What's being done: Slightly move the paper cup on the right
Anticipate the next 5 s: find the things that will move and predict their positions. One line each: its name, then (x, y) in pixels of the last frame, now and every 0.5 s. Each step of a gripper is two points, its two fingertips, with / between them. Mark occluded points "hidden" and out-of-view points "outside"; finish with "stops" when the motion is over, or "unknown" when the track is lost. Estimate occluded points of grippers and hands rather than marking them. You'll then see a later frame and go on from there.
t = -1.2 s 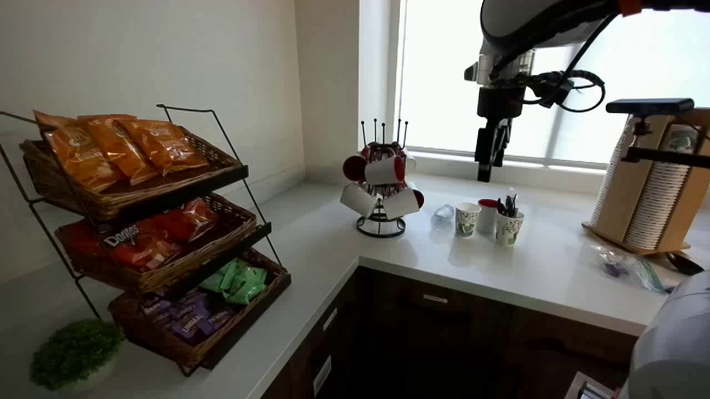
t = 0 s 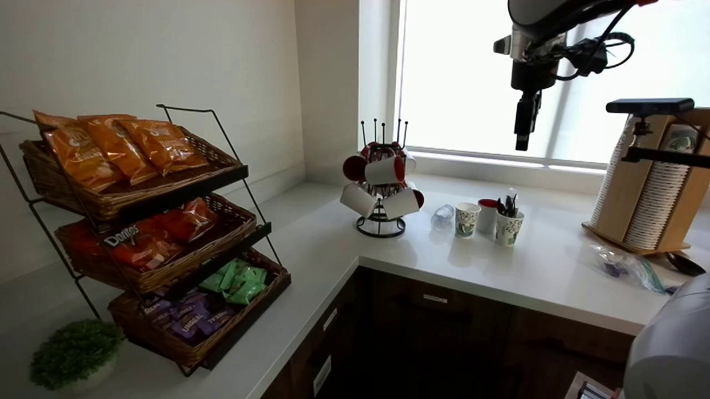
gripper: (528, 133)/(522, 150) (530, 130)/(526, 147) (529, 131)/(525, 148) (508, 152)/(505, 172) (527, 185)/(525, 203) (531, 206)/(528, 222) (523, 206)/(517, 221) (512, 209)/(503, 224) (509, 209)/(501, 224) (513, 216)/(504, 231) (512, 224)/(508, 232)

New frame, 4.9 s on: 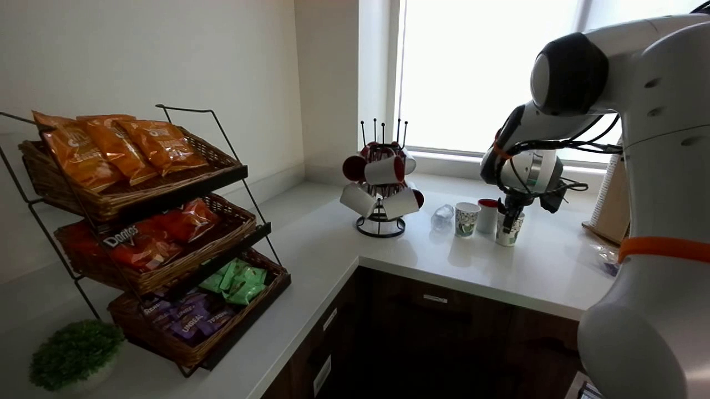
patterned paper cup with cutlery: (508, 227) (514, 227) (503, 221) (484, 223) (473, 231) (472, 242) (470, 253) stops
gripper: (512, 223)/(507, 233) (510, 227)/(510, 228) (503, 221)/(502, 222) (480, 218)/(480, 219) (465, 229)/(465, 229) (468, 244)/(468, 245) (473, 252)/(474, 253) (471, 244)/(476, 253) (476, 224)/(485, 243) (491, 223)/(495, 238) (495, 193)/(485, 203)

